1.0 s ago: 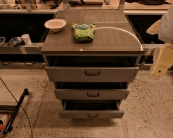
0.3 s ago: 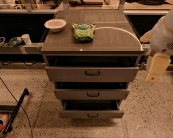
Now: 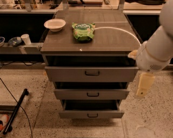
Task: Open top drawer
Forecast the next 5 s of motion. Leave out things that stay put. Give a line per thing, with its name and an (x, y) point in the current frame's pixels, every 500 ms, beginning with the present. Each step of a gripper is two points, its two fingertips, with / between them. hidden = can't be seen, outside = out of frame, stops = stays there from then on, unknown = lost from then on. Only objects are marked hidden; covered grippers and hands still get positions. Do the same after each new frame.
robot gripper with yellow fingers: (128, 56)/(139, 98) (125, 65)/(135, 104) (120, 67)/(131, 104) (116, 66)/(126, 100) (115, 64)/(123, 95) (114, 63)/(121, 91) (114, 65)/(119, 87) (115, 67)/(119, 85) (116, 70)/(120, 85) (117, 66)/(123, 89) (117, 64)/(125, 91)

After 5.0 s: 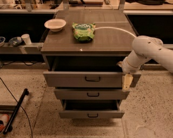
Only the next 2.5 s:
gray drawer with black handle: (92, 72) (92, 73) (92, 75) (93, 79) (92, 82) (93, 84)
robot gripper with yellow fingers: (117, 64)/(125, 91) (117, 70)/(123, 91) (119, 77)/(123, 94) (121, 84)/(126, 98) (122, 88)/(129, 105) (123, 94)/(130, 110)

